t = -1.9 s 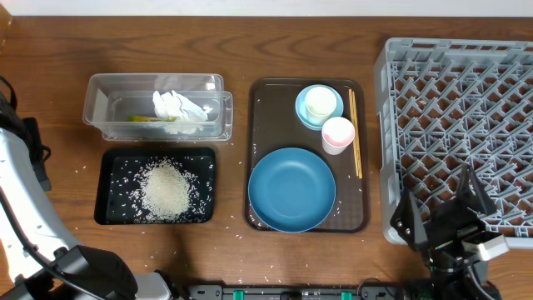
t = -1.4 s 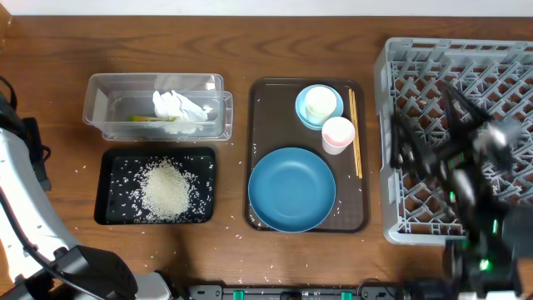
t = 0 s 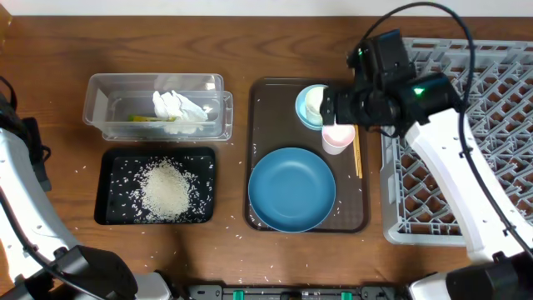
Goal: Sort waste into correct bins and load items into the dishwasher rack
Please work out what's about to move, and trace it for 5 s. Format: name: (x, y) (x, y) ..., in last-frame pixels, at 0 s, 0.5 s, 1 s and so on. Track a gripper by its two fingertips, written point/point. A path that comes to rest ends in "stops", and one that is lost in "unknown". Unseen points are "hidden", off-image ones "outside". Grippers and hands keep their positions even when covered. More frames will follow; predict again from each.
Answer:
pink cup: (337, 136) (337, 136) (337, 136) (338, 136) (341, 132) (370, 102) (436, 53) (465, 58) (495, 63) (503, 70) (497, 79)
robot's right gripper: (322, 111)/(361, 112) (311, 133)/(341, 130) (316, 131)/(336, 130) (317, 136)/(329, 135) (325, 135)/(325, 135) (353, 95)/(353, 95) (450, 44)/(450, 44) (505, 64)/(505, 64) (517, 70)/(517, 70) (502, 75)/(502, 75) (503, 76)/(503, 77)

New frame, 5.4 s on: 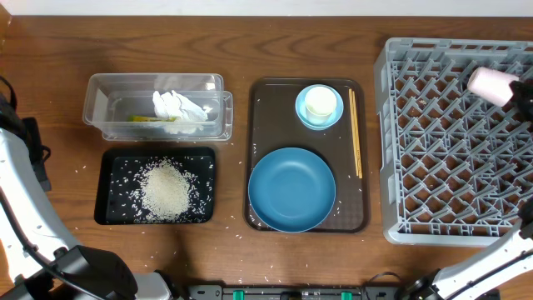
pink cup: (492, 87) (495, 91) (501, 106) stops
robot's right gripper: (518, 82)/(517, 83) (528, 82)/(528, 86) outside (400, 63)/(426, 67) (311, 47)/(356, 35) (301, 93)/(310, 90) (301, 105)/(313, 102) (304, 108)/(309, 107) (297, 113)/(305, 111) (304, 111)/(308, 109) (307, 108)/(307, 108)

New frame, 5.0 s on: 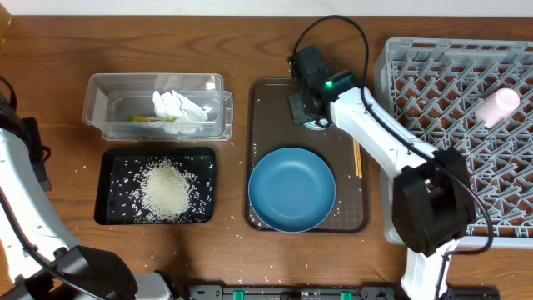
white cup: (320, 104) (397, 103) (475, 102) (461, 113) (451, 115) (456, 131) (459, 145) (459, 147) (459, 147) hidden hidden
robot's right gripper: (307, 108)/(307, 108) (409, 59)/(409, 59) (480, 96)/(480, 96) (477, 111)/(477, 111) (465, 116)/(465, 116) (478, 132)/(479, 135) (497, 136)/(502, 143) (434, 108)/(459, 124) (370, 93)/(407, 98) (328, 110)/(368, 109) (321, 126)/(359, 125)

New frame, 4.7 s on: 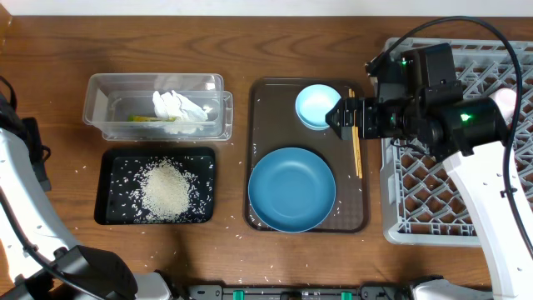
light blue bowl: (319, 107) (319, 107) (319, 107) (319, 107) (319, 107) (319, 107) (319, 107) (319, 104) (340, 90) (443, 92) (515, 119)
robot's right gripper: (327, 120)/(367, 119) (311, 113)/(349, 109) (300, 120)/(331, 117) (319, 111)/(342, 109) (306, 86)/(336, 85) (281, 112)/(307, 107) (286, 122)/(305, 118) (295, 112)/(295, 112) (315, 85)/(315, 85) (436, 65)/(436, 65) (530, 96)/(530, 96)

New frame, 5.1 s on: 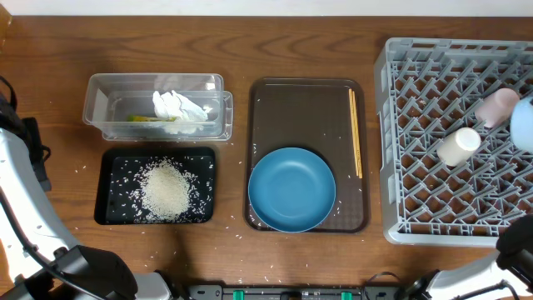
light blue bowl: (528, 125) (499, 138) (511, 150) (513, 159) (516, 167) (518, 174) (518, 174) (518, 174) (518, 174) (517, 182) (516, 182)
robot's right gripper: outside (511, 119)/(511, 119) (531, 140)/(531, 140) outside outside outside outside outside outside (527, 176)/(527, 176) (531, 153)/(531, 158)

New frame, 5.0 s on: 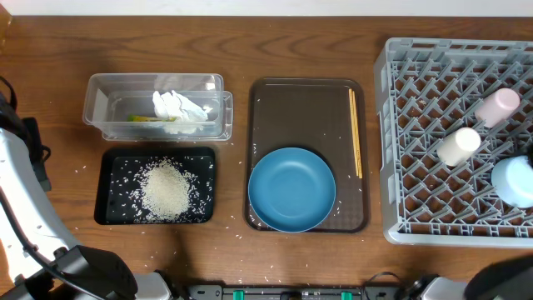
dark blue plate: (291, 190) (291, 190) (292, 190) (293, 189) (293, 189) (301, 173) (317, 134) (334, 96) (414, 56) (416, 42) (418, 51)
robot's right gripper: (531, 153)/(531, 158) (405, 82)/(433, 94) (264, 143)/(295, 118) (254, 203)/(271, 177) (252, 211)/(261, 191) (259, 222)/(268, 205) (265, 205)/(265, 205) (282, 136)/(282, 136) (391, 52)/(391, 52) (409, 37)/(409, 37) (419, 46)/(419, 46)

